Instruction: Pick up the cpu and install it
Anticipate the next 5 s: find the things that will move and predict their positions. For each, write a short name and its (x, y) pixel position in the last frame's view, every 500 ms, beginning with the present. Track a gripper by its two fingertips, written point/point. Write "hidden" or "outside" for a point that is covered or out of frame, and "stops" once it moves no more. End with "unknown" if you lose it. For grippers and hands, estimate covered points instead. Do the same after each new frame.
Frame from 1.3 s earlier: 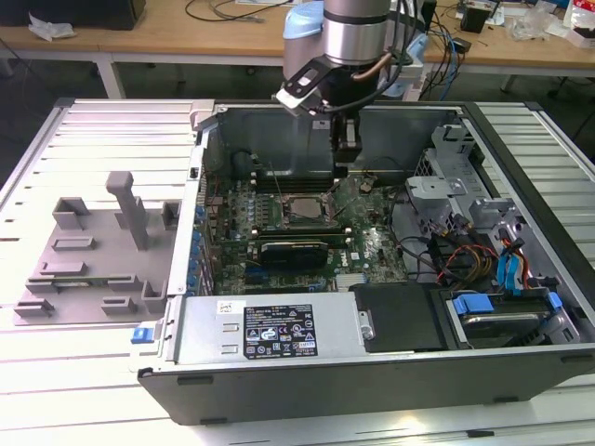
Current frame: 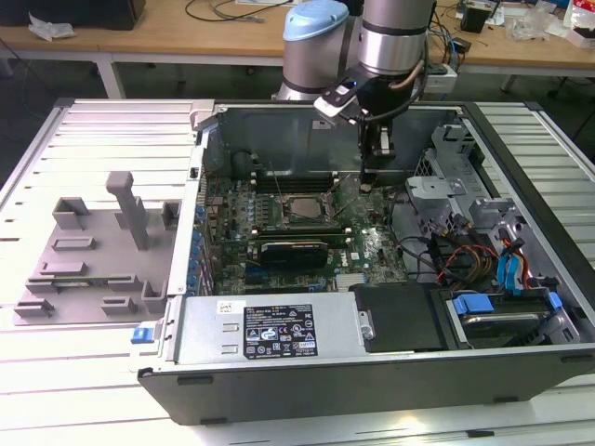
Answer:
metal CPU socket load plate: (344, 194) (344, 194) (344, 194) (340, 193) (333, 191) (326, 193) (309, 205) stops
gripper: (367, 182)/(367, 182) (365, 191)/(365, 190) (364, 191)/(364, 191) (359, 191)/(359, 190) (349, 190)/(349, 190) (341, 190)/(341, 190) (333, 190)/(333, 190) (324, 190)/(324, 190) (317, 190)/(317, 190) (311, 191)/(311, 190) (309, 192)/(309, 192)

